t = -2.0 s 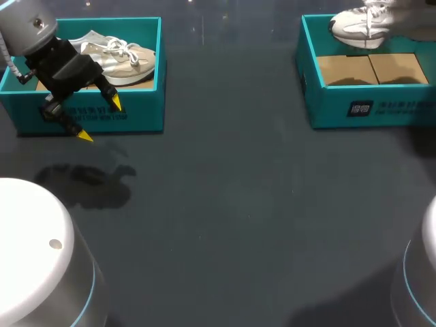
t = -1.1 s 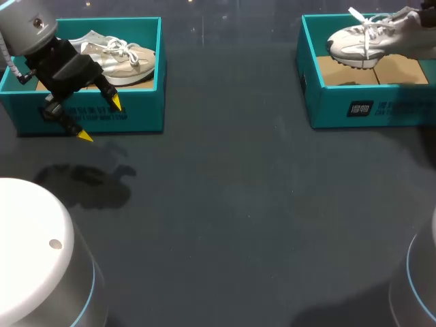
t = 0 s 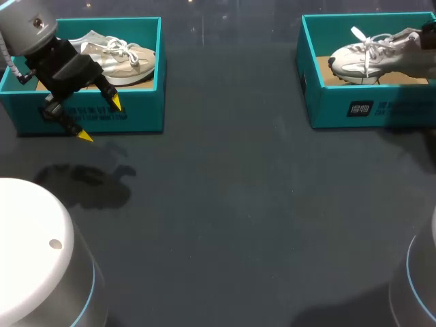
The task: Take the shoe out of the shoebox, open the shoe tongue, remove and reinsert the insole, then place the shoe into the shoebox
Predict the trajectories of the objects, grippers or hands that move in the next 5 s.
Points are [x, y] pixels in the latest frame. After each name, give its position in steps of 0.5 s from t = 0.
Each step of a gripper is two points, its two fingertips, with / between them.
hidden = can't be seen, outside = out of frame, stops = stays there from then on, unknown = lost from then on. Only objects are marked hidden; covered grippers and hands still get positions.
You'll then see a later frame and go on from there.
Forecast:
white and gray sneaker: [386, 58] [383, 69] [381, 79] [380, 83] [379, 86] stops
robot's right gripper: outside outside outside [435, 76]/outside [430, 84]/[434, 82] [428, 89]/[432, 88] [429, 89]/[434, 88] [426, 91]/outside [417, 81]/outside [417, 64]/outside [414, 59]/outside

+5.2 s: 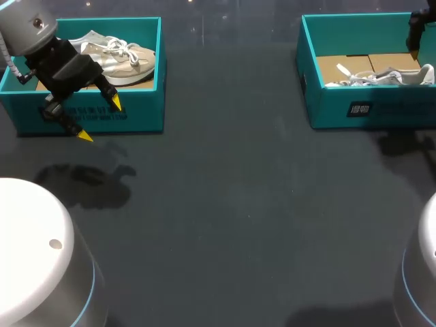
robot's left gripper: [116, 112]/[91, 140] [97, 102]/[67, 127] [65, 69]/[31, 87] [64, 64]/[29, 80] [39, 40]/[2, 51] [38, 33]/[1, 42] [39, 28]/[3, 34] [38, 23]/[3, 28] [46, 28]/[13, 29] [58, 39]/[26, 37] [64, 44]/[34, 43]

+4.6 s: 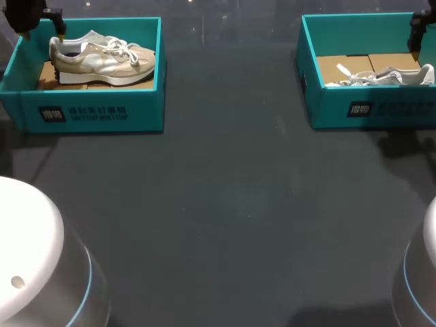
beige sneaker: [102, 61] [102, 61] [102, 61] [102, 61] [102, 61] [101, 58] [97, 52] [92, 40] [87, 23] [83, 15] [78, 7]
robot's left gripper: [59, 40]/[29, 38] [64, 45]/[35, 44] [65, 53]/[37, 52] [67, 60]/[39, 59] [65, 62]/[46, 61] [56, 63]/[50, 62] [50, 61]/[45, 61] [47, 49]/[41, 50] [40, 30]/[35, 30] [30, 13]/[24, 14] [24, 5]/[18, 5]

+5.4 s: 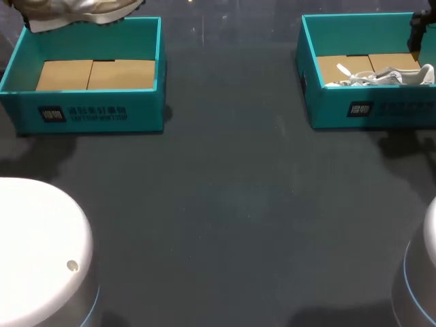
beige sneaker: [75, 0] [100, 10] [130, 37] [162, 68] [194, 99] [198, 104] [229, 151] [242, 161] [251, 182] [259, 192] [263, 198]
robot's left gripper: [17, 3]/[10, 3] [32, 11]/[24, 11] [49, 30]/[41, 30] [69, 44]/[61, 44] [117, 98]/[110, 97] [123, 104]/[116, 103] [147, 145]/[139, 144] [163, 160]/[155, 159] [173, 182]/[166, 182] [184, 190]/[177, 190] [190, 201]/[183, 200]

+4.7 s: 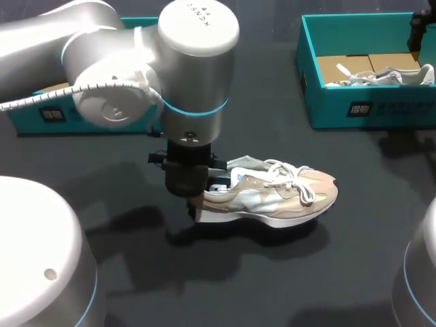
beige sneaker: [262, 193] [264, 202] [265, 205] stops
robot's left gripper: [187, 191]/[180, 190] [192, 203]/[185, 202] [200, 203]/[193, 202] [203, 202]/[196, 201] [210, 203]/[195, 201] [235, 183]/[196, 187] [201, 172]/[161, 190] [170, 173]/[134, 200] [151, 175]/[127, 211] [142, 174]/[127, 214] [125, 178]/[120, 217]

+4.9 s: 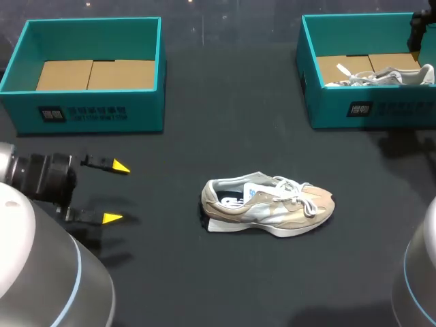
robot's left gripper: [128, 176]/[121, 216] [128, 186]/[123, 223] [131, 184]/[127, 220] [136, 188]/[134, 222] [148, 191]/[146, 224] [161, 193]/[160, 225] [174, 191]/[174, 222] [187, 192]/[188, 223] [198, 192]/[199, 222] [207, 193]/[208, 222] [215, 192]/[216, 222]

